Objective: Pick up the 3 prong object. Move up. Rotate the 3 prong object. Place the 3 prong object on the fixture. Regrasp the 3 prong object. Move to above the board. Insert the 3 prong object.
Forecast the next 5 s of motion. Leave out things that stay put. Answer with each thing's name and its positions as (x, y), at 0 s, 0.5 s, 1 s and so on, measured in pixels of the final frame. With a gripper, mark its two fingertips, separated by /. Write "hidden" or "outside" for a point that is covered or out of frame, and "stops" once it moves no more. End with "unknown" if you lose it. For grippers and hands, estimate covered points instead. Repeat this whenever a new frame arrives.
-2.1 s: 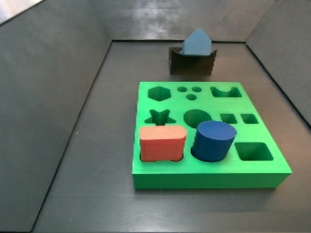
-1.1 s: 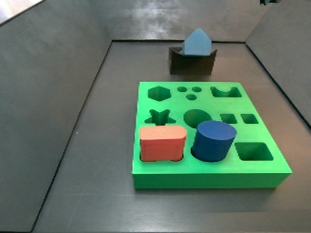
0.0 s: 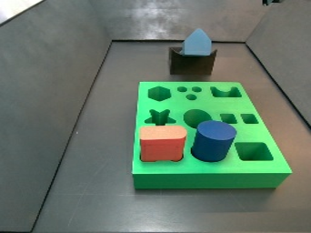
light blue three-prong object: (197, 44) (197, 44) (197, 44) (197, 44) (197, 44) (197, 44) (199, 27) (201, 10) (198, 0) hidden (174, 0)
gripper: outside outside outside outside (213, 23)/(180, 22) (211, 44)/(181, 44) (203, 48)/(189, 48) (208, 19)/(194, 17) outside outside outside

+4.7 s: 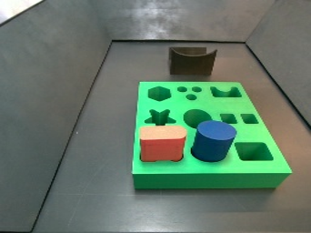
light blue three-prong object: hidden (174, 0) (163, 0) (162, 0) (173, 0) (192, 2) (201, 9) (199, 20) (196, 28) (194, 34) (193, 39)
gripper: outside outside outside outside outside outside outside outside (209, 19)/(191, 16) (205, 28)/(189, 24) (203, 34)/(188, 29)

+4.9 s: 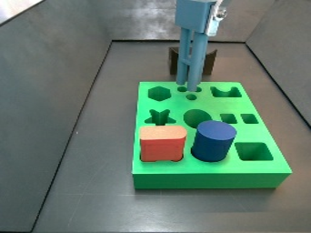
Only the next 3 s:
light blue three-prong object: (193, 38) (191, 42) (195, 47) (194, 51) (192, 55) (190, 59) (189, 61)
gripper: (204, 33)/(188, 29) (201, 37)/(186, 32) (205, 42)/(190, 37) (203, 45)/(189, 40) (200, 50)/(186, 45) (198, 54)/(185, 48) (197, 67)/(185, 60)

